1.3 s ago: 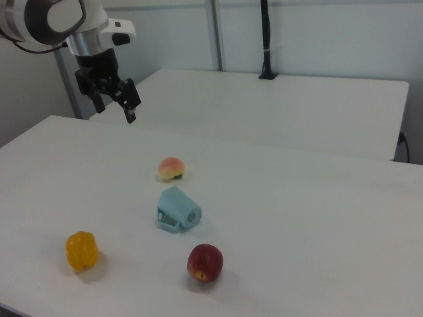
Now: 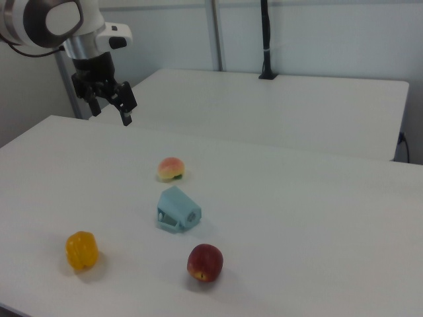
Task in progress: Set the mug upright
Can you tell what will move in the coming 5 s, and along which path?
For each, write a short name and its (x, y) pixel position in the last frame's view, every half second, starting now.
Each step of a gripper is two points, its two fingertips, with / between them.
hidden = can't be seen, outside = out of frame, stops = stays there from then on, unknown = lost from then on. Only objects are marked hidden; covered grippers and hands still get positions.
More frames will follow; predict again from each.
light blue mug: (178, 209) (178, 209) (178, 209) (178, 209) (178, 209) (178, 209) (179, 208) (180, 206) (167, 191) (144, 166) (123, 142)
gripper: (128, 123)/(100, 115) (130, 124)/(102, 116) (147, 123)/(124, 116) (151, 146)/(135, 145) (160, 170)/(148, 172) (168, 187)/(156, 191) (185, 197)/(174, 203) (192, 206)/(186, 210) (183, 193)/(182, 194) (156, 150)/(154, 149) (140, 146)/(136, 145)

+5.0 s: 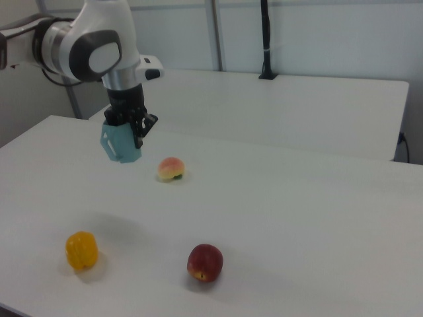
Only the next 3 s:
light blue mug: (122, 141) (133, 164) (143, 186) (146, 196) stops
gripper: (139, 146)/(136, 145) (149, 168)/(145, 167) (161, 192)/(158, 192) (163, 201)/(157, 200) (166, 168)/(138, 163) (119, 127)/(91, 117) (116, 128)/(88, 120)

